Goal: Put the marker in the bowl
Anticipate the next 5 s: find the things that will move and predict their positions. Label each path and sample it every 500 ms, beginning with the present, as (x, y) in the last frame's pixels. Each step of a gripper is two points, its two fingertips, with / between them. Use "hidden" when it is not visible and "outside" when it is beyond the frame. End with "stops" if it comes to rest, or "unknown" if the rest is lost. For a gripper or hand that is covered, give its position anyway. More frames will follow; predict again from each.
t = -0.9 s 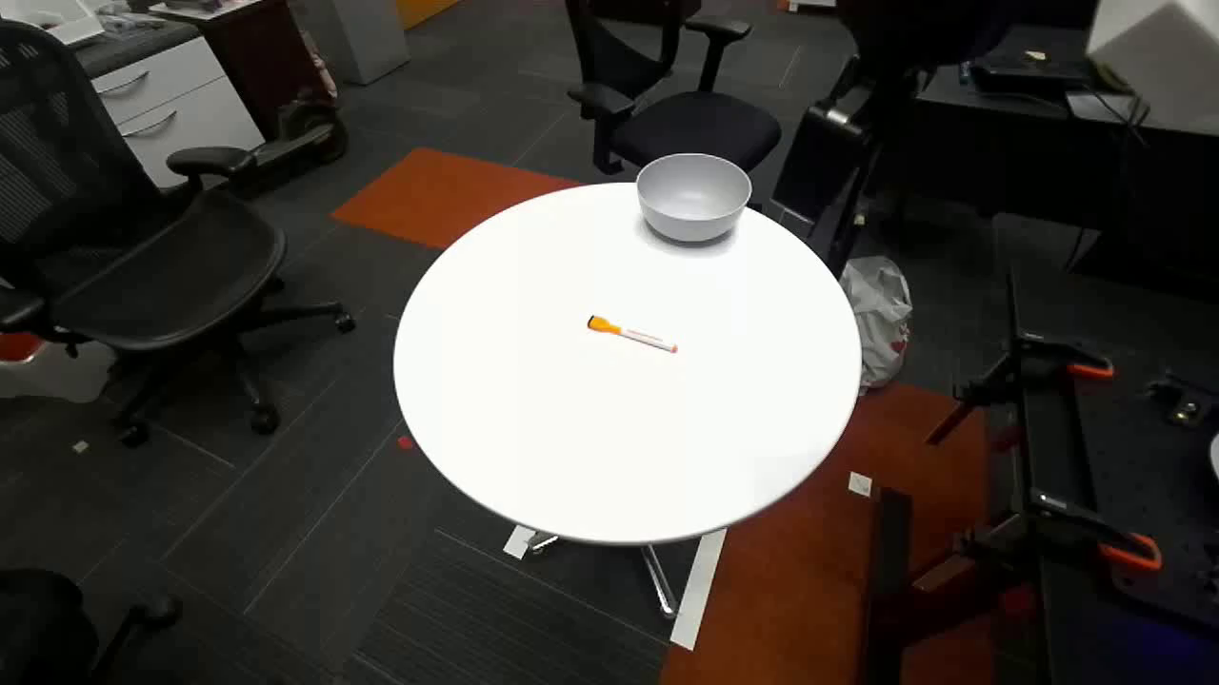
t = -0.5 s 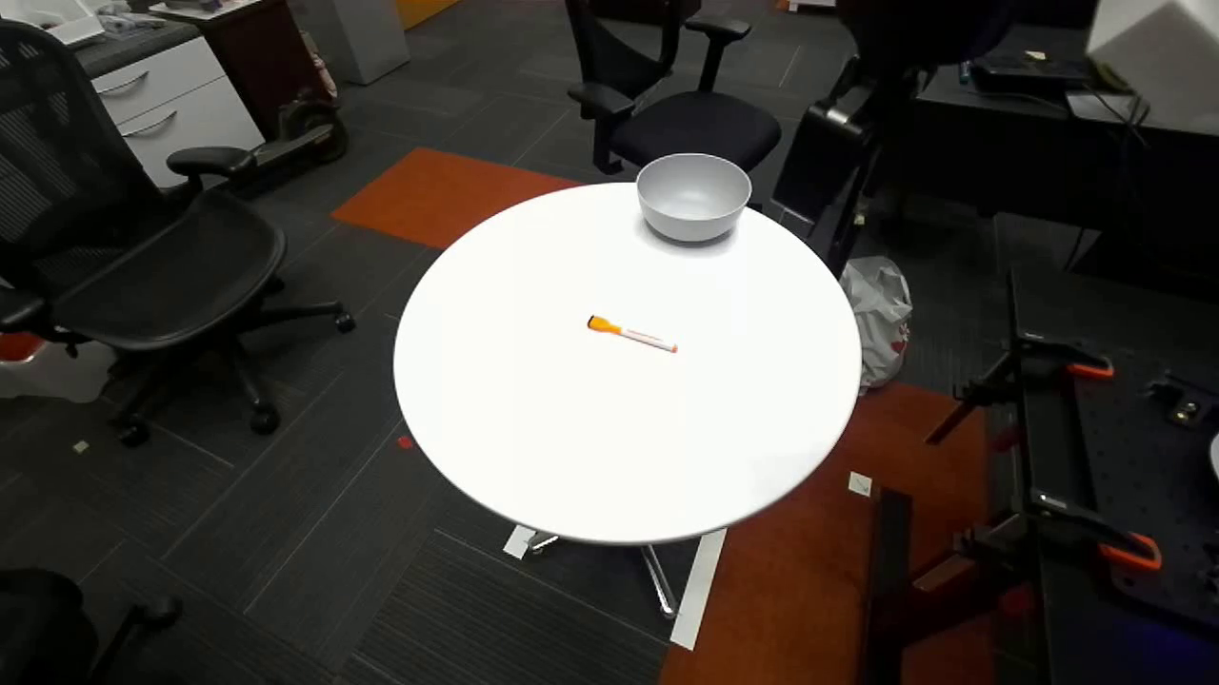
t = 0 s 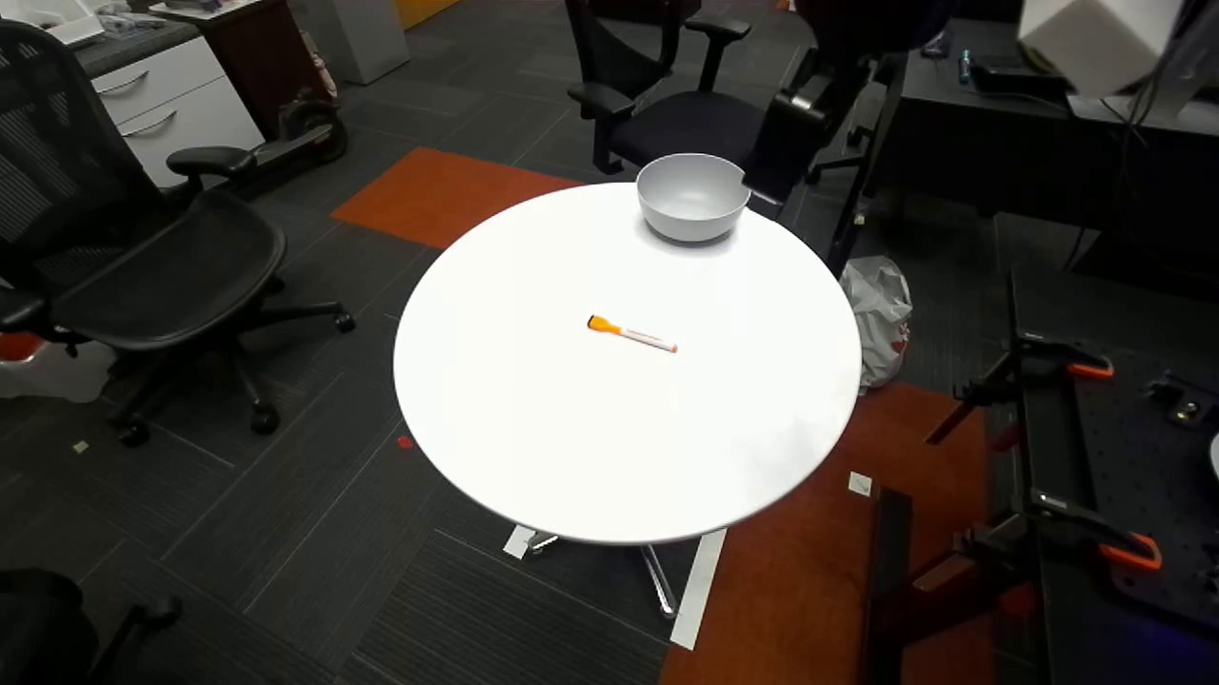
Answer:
orange-capped marker: (632, 335) (632, 335) (632, 335) (632, 335) (632, 335) (632, 335) (632, 335) (632, 335) (632, 335) (649, 268) (671, 176)
gripper: (817, 129)/(764, 208) (724, 157)/(689, 229) (682, 210)/(653, 275) (652, 248)/(628, 310) (641, 291)/(616, 348) (641, 274)/(612, 325) (639, 286)/(610, 335) (637, 306)/(613, 346) (626, 323)/(618, 336) (615, 307)/(610, 312) (649, 168)/(642, 173)

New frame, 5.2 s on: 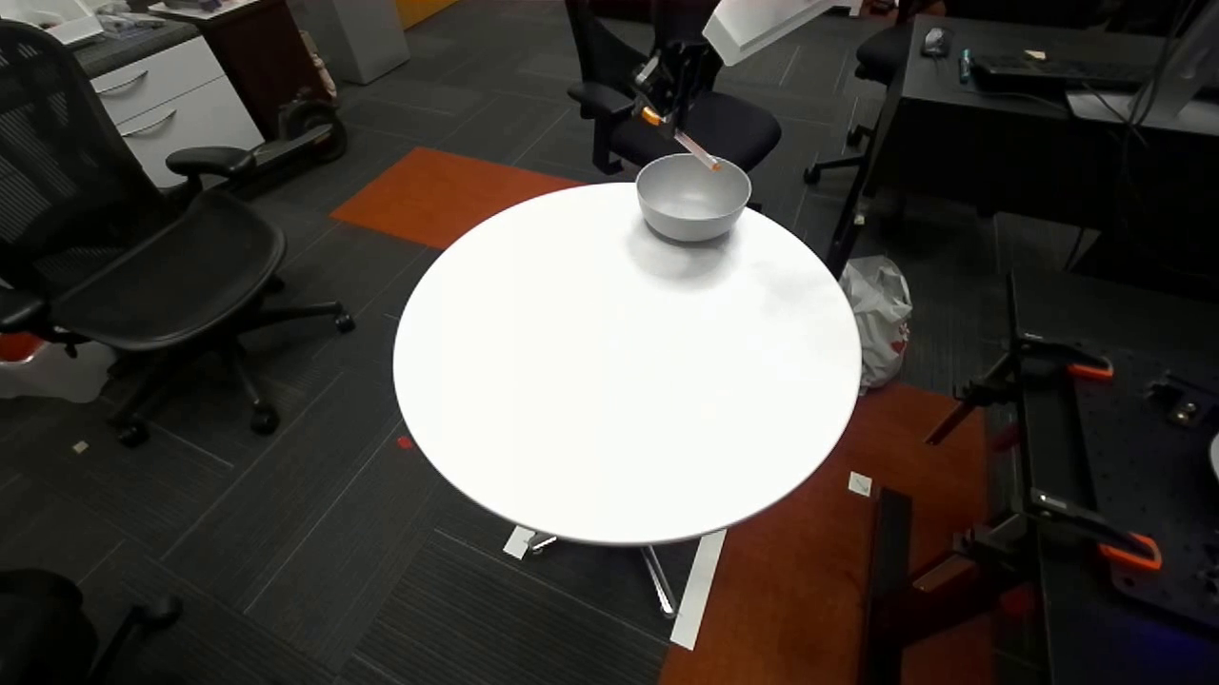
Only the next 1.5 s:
orange-capped marker: (680, 139) (690, 164) (699, 189) (709, 213)
gripper: (672, 128)/(665, 132) (698, 119)/(691, 123) (714, 134)/(704, 140) (724, 120)/(684, 141)

